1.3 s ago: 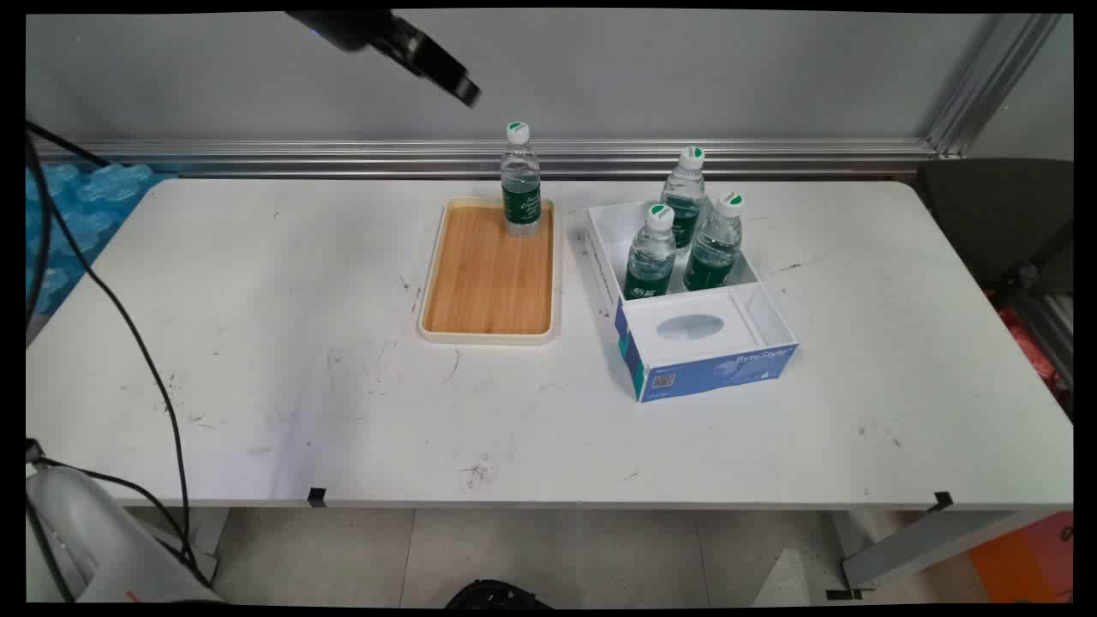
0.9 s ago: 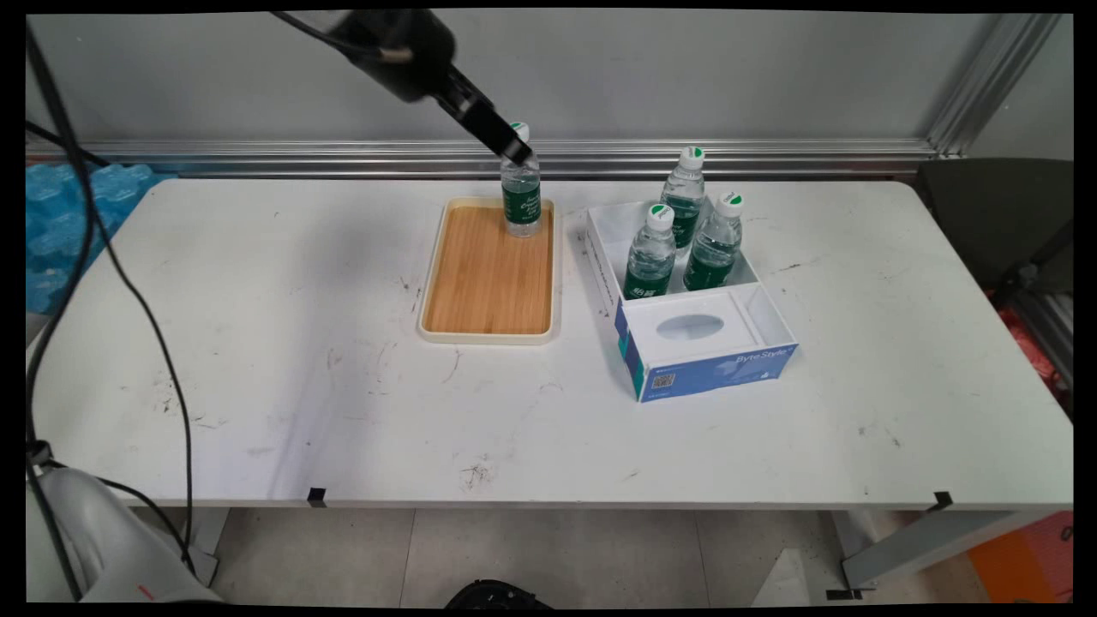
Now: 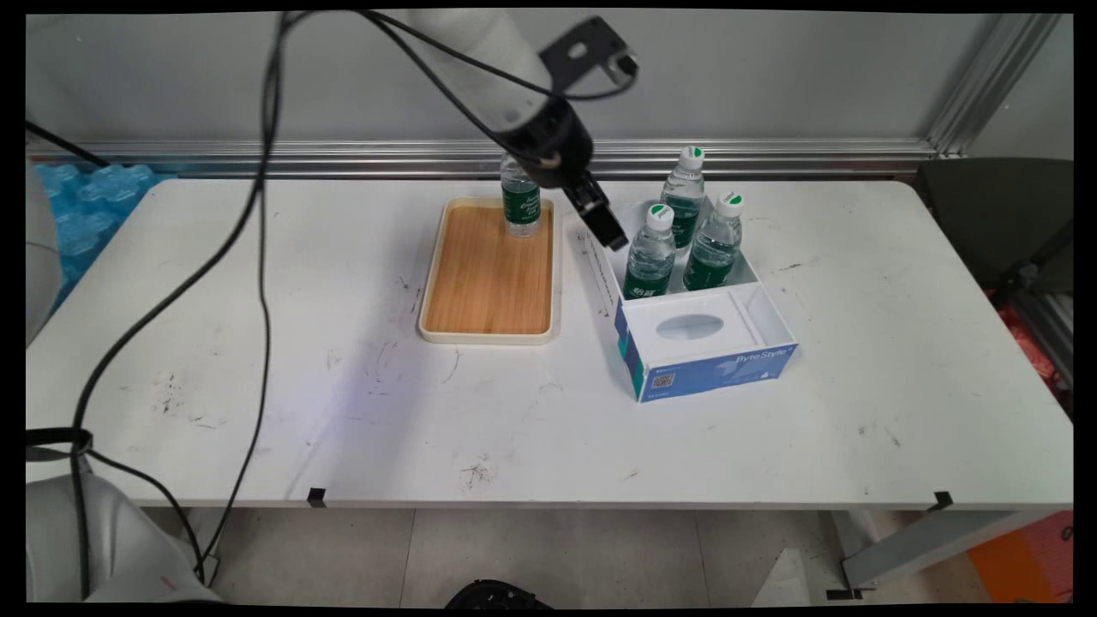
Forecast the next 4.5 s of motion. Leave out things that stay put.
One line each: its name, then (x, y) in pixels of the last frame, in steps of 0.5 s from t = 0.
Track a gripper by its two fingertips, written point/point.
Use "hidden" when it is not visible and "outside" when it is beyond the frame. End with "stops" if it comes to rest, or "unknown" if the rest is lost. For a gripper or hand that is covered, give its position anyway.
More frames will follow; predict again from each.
water bottle with green label: (650, 264) (650, 264) (652, 264) (654, 260) (647, 229) (636, 185) (580, 147) (525, 143) (505, 169) (510, 207)
black robot gripper: (615, 247)/(622, 233) (645, 269)/(650, 250) (663, 283)/(666, 262) (666, 279)/(667, 258) (660, 246)/(661, 226) (651, 201)/(653, 182) (594, 162)/(599, 145) (538, 154)/(544, 139) (517, 177)/(523, 161) (524, 215)/(528, 198)

